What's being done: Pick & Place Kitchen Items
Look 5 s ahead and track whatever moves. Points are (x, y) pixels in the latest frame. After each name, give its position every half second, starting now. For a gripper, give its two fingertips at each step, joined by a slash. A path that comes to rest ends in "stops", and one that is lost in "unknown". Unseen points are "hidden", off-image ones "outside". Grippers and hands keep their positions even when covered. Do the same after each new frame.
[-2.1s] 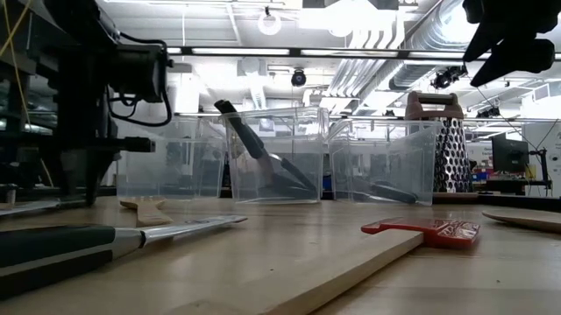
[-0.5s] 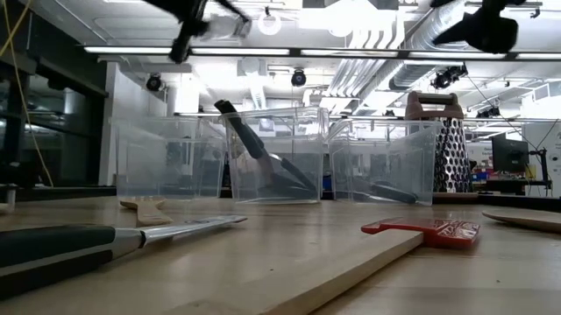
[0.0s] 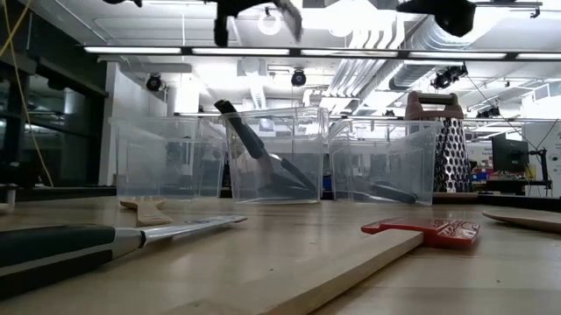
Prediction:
metal utensil with thick handle: (288, 15) (330, 31) (353, 35) (361, 109) (317, 213) stops
slim metal knife: (286, 9) (326, 18) (350, 20) (360, 26) (360, 31) (359, 33) (359, 37) (362, 56) (365, 74) (363, 104) (366, 129)
robot's left gripper: outside outside outside outside outside outside outside outside (318, 24)/(334, 5) (280, 58)/(293, 49) (265, 74)/(275, 69)
robot's right gripper: outside/(397, 12) outside/(365, 4) outside outside outside outside outside outside/(354, 1) (358, 24)/(360, 29) (346, 86)/(351, 88) (351, 123)/(356, 124)

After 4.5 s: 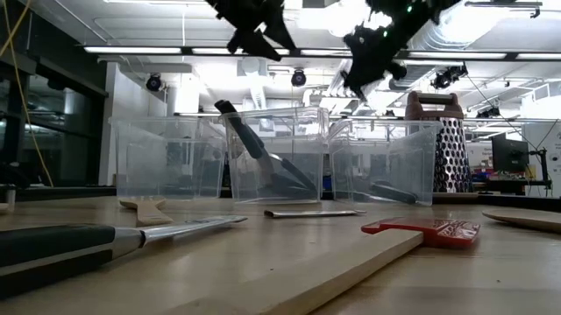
slim metal knife: (363, 104) (366, 129) (368, 150) (370, 161) (371, 180) (371, 188) stops
robot's left gripper: (280, 58)/(293, 49) (265, 74)/(275, 69) (264, 74)/(274, 70) (264, 75)/(274, 70) (262, 77)/(272, 72) (260, 79)/(270, 74) (247, 89)/(257, 83) (231, 89)/(242, 77) (225, 73)/(242, 58) (226, 71)/(241, 57) (226, 69)/(238, 52)
robot's right gripper: (346, 86)/(351, 88) (351, 123)/(356, 124) (352, 144)/(357, 144) (356, 156)/(362, 156) (357, 159)/(365, 159) (352, 144)/(363, 146) (350, 103)/(359, 109) (370, 73)/(378, 80) (390, 55)/(395, 64) (429, 43)/(435, 58) (435, 31)/(448, 46)

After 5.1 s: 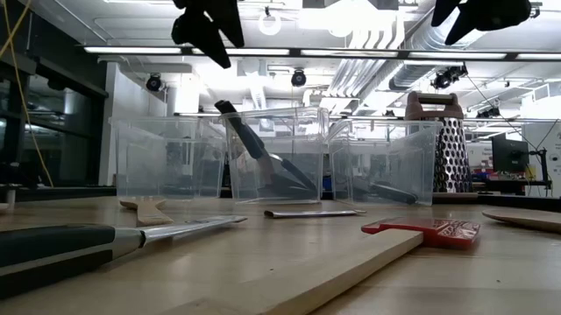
wooden spoon: (531, 220) (531, 220) (531, 220) (531, 220) (531, 220) (531, 220) (525, 203) (516, 182) (488, 120) (441, 43) (373, 18)
robot's left gripper: (228, 67)/(240, 48) (235, 72)/(247, 53) (237, 73)/(245, 57) (238, 72)/(243, 57) (237, 73)/(241, 58) (237, 73)/(239, 58) (236, 73)/(238, 59) (235, 74)/(236, 60) (235, 66)/(234, 52) (254, 53)/(260, 35) (294, 20)/outside
robot's right gripper: (437, 30)/(450, 45) (479, 26)/(495, 45) (555, 74)/outside outside outside outside outside outside (496, 110)/(512, 117) (403, 37)/(410, 45) outside

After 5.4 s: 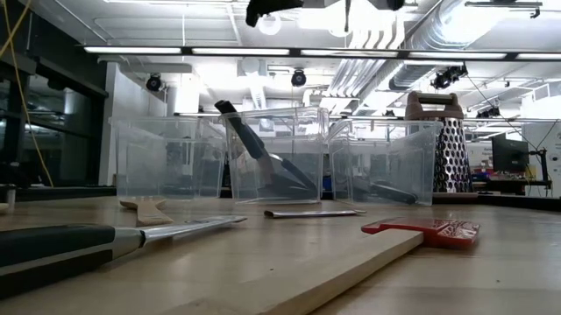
wooden spoon: (348, 7) (319, 3) (312, 3) (306, 5) (302, 6) (299, 9) (279, 18) (234, 31) (198, 59) (184, 98) (179, 114)
robot's left gripper: (302, 4)/outside (308, 5)/outside (309, 6)/outside (310, 5)/outside (311, 1)/outside (309, 3)/outside (284, 21)/(288, 13) (218, 54)/(225, 52) (178, 81)/(186, 82) (160, 118)/(167, 120) (153, 132)/(159, 134)
robot's right gripper: outside outside outside outside outside outside outside outside outside/(313, 0) outside/(313, 6) outside/(313, 7)

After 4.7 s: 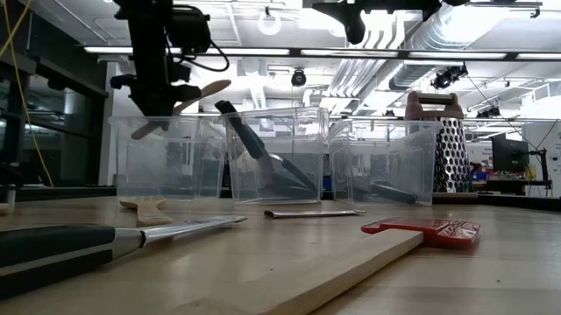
wooden spoon: (181, 108) (178, 117) (176, 124) (173, 132) (172, 140) (171, 149) (171, 158) (171, 164) stops
robot's left gripper: (158, 125)/(164, 127) (154, 133)/(161, 135) (156, 134)/(163, 136) (154, 135)/(161, 136) (156, 151)/(163, 153) (154, 157)/(162, 159) (157, 144)/(167, 147) (153, 110)/(164, 112) (122, 77)/(137, 76) (72, 63)/(89, 61) outside

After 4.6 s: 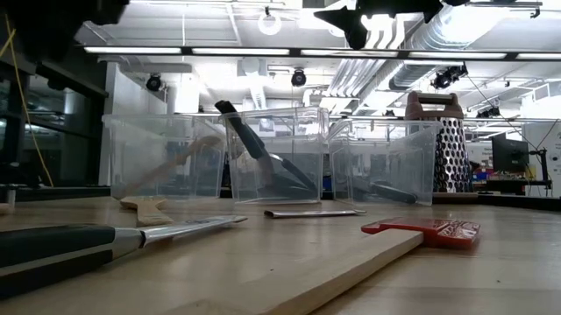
light wooden utensil: (3, 208) (3, 208) (3, 208) (3, 208) (3, 208) (3, 208) (3, 208) (12, 209) (25, 210) stops
robot's left gripper: (43, 61)/(61, 60) outside outside outside outside outside outside outside outside outside outside
robot's right gripper: outside/(314, 15) outside/(314, 15) outside/(315, 19) outside/(315, 19) outside/(315, 19) outside/(315, 19) outside/(315, 19) outside/(315, 19) outside/(315, 20) outside/(316, 21) (317, 3)/(316, 27)

